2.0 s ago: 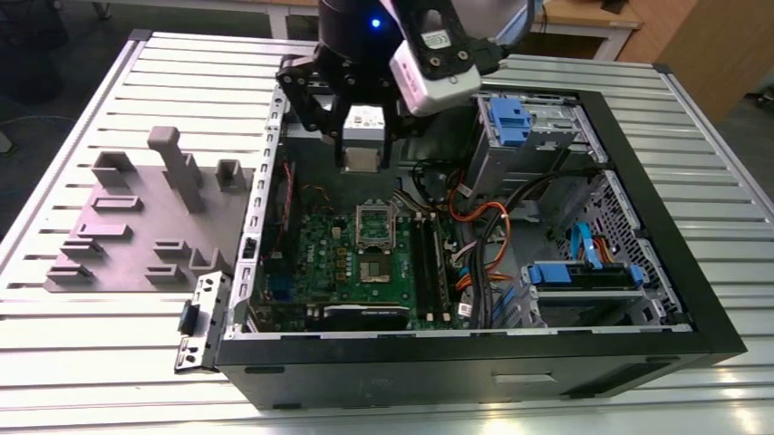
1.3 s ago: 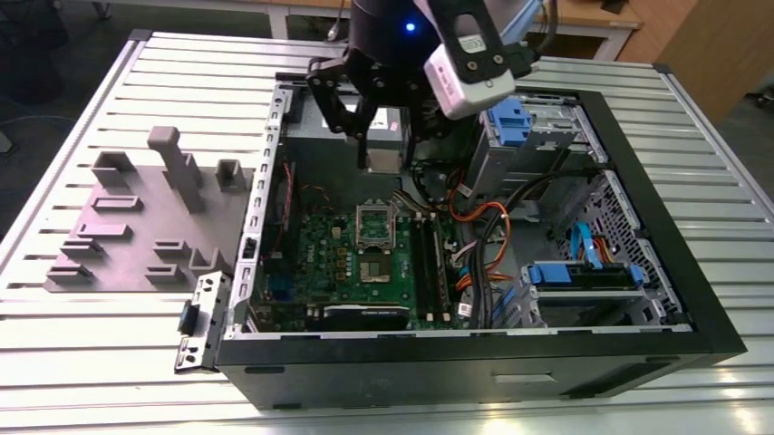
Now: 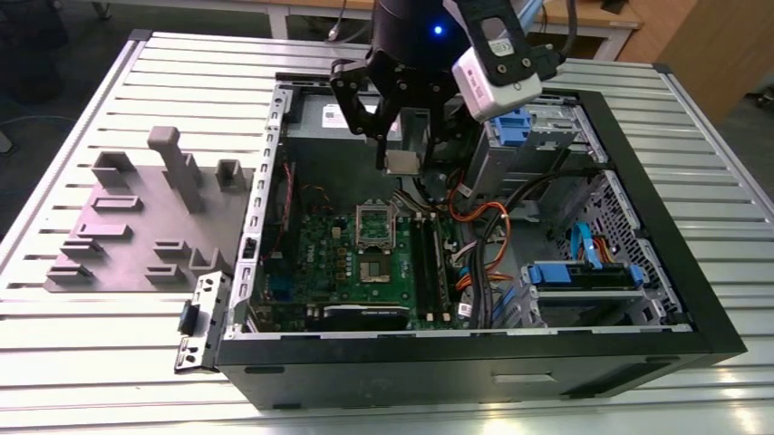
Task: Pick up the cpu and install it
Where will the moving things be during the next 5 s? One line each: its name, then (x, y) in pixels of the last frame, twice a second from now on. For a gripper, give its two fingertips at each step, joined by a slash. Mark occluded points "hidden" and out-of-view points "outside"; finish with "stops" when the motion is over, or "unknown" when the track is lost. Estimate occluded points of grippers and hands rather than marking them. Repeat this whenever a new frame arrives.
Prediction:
square silver CPU: (402, 162) (402, 163) (401, 164) (400, 166) (400, 167) (400, 168) (400, 171) (400, 173) stops
gripper: (423, 168)/(385, 166) (423, 168)/(385, 167) (423, 170)/(385, 169) (423, 171)/(385, 170) (423, 172)/(385, 171) (422, 174)/(385, 173) (422, 176)/(385, 175) (422, 178)/(384, 177) (421, 181)/(384, 180) stops

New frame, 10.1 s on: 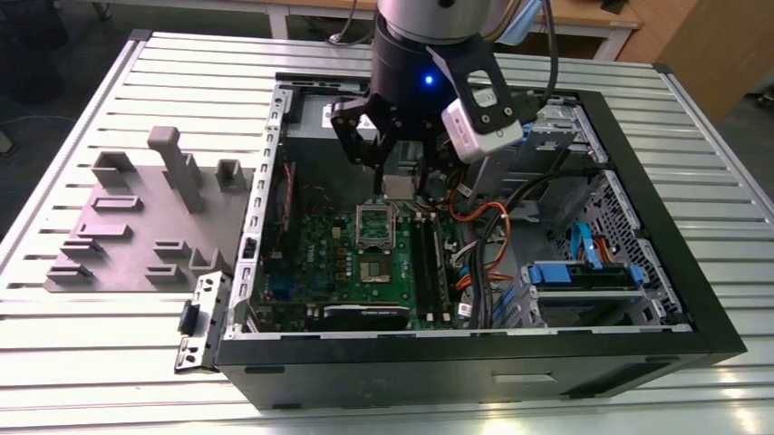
square silver CPU: (398, 187) (397, 190) (397, 191) (397, 192) (396, 198) (395, 202) (394, 205) (394, 207) stops
gripper: (419, 192)/(383, 191) (419, 196)/(383, 195) (419, 196)/(383, 195) (419, 198)/(383, 197) (417, 204)/(382, 203) (416, 208)/(381, 208) (416, 210)/(381, 209) (416, 210)/(381, 209) (416, 210)/(381, 210) (415, 213)/(381, 213) (414, 218)/(381, 217)

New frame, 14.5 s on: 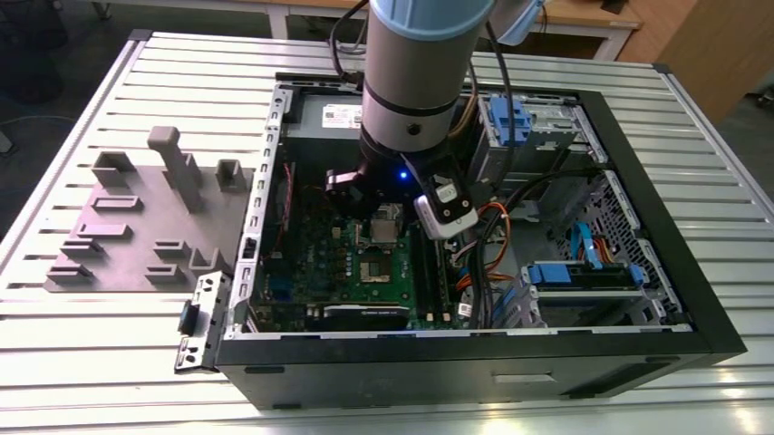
square silver CPU: (383, 231) (383, 232) (383, 233) (382, 234) (382, 236) (382, 236) (382, 237) (382, 237) (382, 240) (382, 243) (381, 246)

